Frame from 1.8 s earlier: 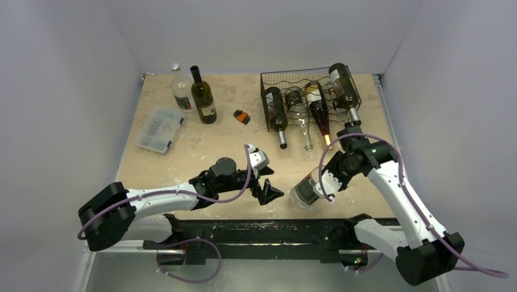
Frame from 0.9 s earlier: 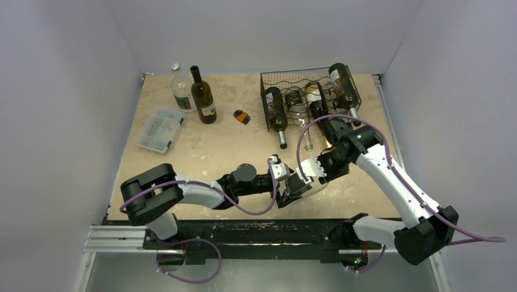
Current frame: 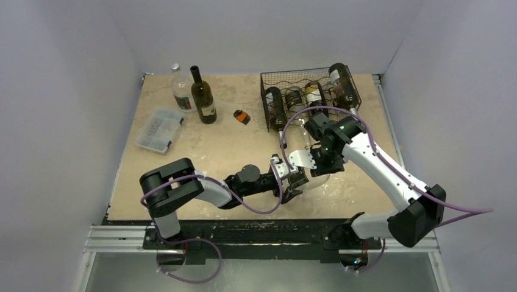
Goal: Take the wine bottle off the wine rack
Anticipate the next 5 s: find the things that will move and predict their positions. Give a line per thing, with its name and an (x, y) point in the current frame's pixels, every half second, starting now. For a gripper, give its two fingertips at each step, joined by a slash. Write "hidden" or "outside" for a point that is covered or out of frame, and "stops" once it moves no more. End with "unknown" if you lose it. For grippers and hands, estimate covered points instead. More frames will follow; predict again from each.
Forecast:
clear glass bottle: (305, 180) (303, 179) (302, 178) (301, 177) (300, 177) (297, 177) (292, 175) (287, 173) stops
robot's left gripper: (294, 170)/(303, 191) (289, 171)/(298, 192) (288, 171)/(297, 192) (287, 170)/(296, 191) (287, 170)/(296, 191) (286, 169)/(296, 189) (281, 170)/(292, 188) (276, 172)/(288, 191) (273, 172)/(285, 191) (268, 166)/(284, 183) (261, 165)/(280, 178)
robot's right gripper: (330, 173)/(327, 165) (324, 176)/(323, 168) (323, 177)/(322, 169) (321, 176)/(320, 168) (321, 176)/(319, 168) (317, 174)/(316, 165) (304, 174)/(302, 163) (296, 174)/(294, 158) (303, 173)/(304, 156) (310, 161)/(315, 145) (311, 157)/(317, 141)

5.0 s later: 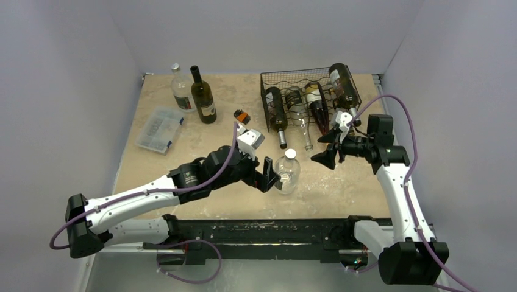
clear glass bottle: (286, 173) (286, 173) (286, 173) (286, 173) (286, 173) (284, 172) (277, 172) (260, 164) (249, 149) (242, 130) (239, 116)
robot's left gripper: (261, 164)/(280, 177) (268, 156)/(293, 165) (273, 151)/(297, 158) (281, 153)/(302, 159) (283, 153)/(298, 158) (287, 155)/(295, 158) (283, 156)/(291, 159) (259, 146)/(267, 149) (245, 131)/(253, 134) (240, 105)/(247, 107) (234, 92)/(241, 94)

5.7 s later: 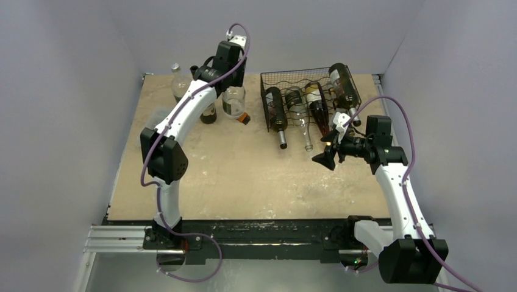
robot's left gripper: (233, 76)/(240, 77) (231, 70)/(238, 71) (231, 65)/(238, 66) (228, 66)/(235, 67) (227, 66)/(234, 67) (228, 67)/(235, 68) (216, 45)/(236, 45) (217, 64)/(240, 66) (210, 116)/(230, 125) (213, 131)/(232, 143) (213, 132)/(231, 144)
robot's right gripper: (312, 158)/(320, 140) (312, 158)/(320, 141) (312, 159)/(320, 141) (312, 159)/(320, 141) (312, 159)/(320, 141) (312, 159)/(320, 141) (312, 159)/(320, 141) (315, 158)/(323, 140) (322, 141)/(333, 122) (333, 119)/(350, 108) (342, 107)/(362, 103)

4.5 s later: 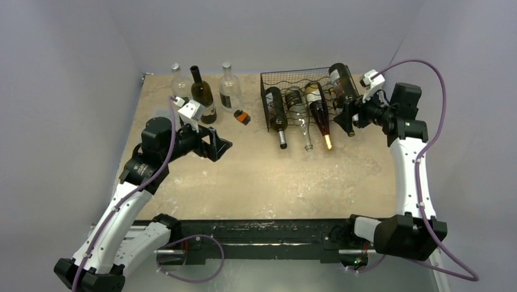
robot's right gripper: (334, 118)/(352, 107) (343, 107)/(362, 103) (344, 107)/(362, 105) (343, 112)/(358, 111) (344, 112)/(356, 111) (344, 113)/(355, 112) (345, 112)/(351, 112) stops

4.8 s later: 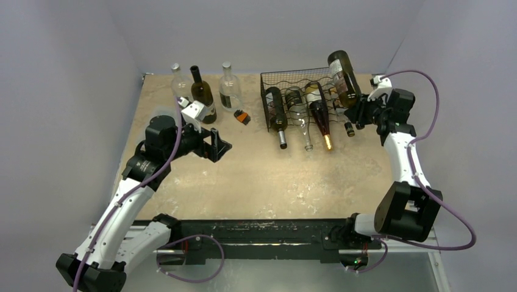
dark green wine bottle: (346, 83) (338, 90) (331, 98) (310, 112) (300, 137) (300, 154) (300, 170) (300, 173) (297, 176) stops
robot's left gripper: (213, 133)/(231, 145) (217, 135)/(234, 147) (223, 137)/(238, 152) (235, 145)/(248, 164) (245, 146)/(255, 164) (260, 149)/(268, 161) (279, 151)/(284, 162) (293, 162)/(297, 173) (300, 172)/(304, 183) (303, 176)/(307, 187) (307, 177)/(310, 186)
robot's right gripper: (346, 111)/(352, 110) (342, 119)/(348, 117) (340, 125)/(345, 122) (326, 137)/(330, 131) (324, 152)/(326, 145) (327, 161)/(327, 153) (330, 166)/(328, 158) (329, 166)/(326, 158) (326, 168)/(324, 160) stops

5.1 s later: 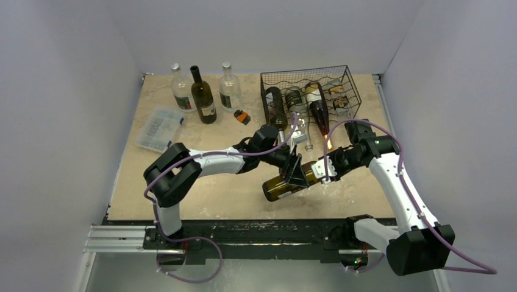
dark green wine bottle: (296, 179) (295, 181) (294, 182) (294, 183) (292, 184) (289, 182) (285, 179) (281, 175) stops
robot's left gripper: (307, 177)/(310, 186) (307, 179)/(310, 188) (306, 179)/(310, 188) (305, 180)/(309, 189) (302, 180)/(307, 189) (295, 178)/(301, 187) (289, 174)/(296, 185) (286, 169)/(294, 180) stops
robot's right gripper: (324, 170)/(321, 163) (324, 172)/(321, 165) (323, 173)/(320, 165) (322, 173)/(318, 162) (321, 179)/(314, 155) (310, 174)/(310, 146) (313, 155)/(320, 131) (312, 143)/(321, 130) (304, 148)/(310, 137) (300, 150)/(303, 143) (300, 145)/(301, 143)

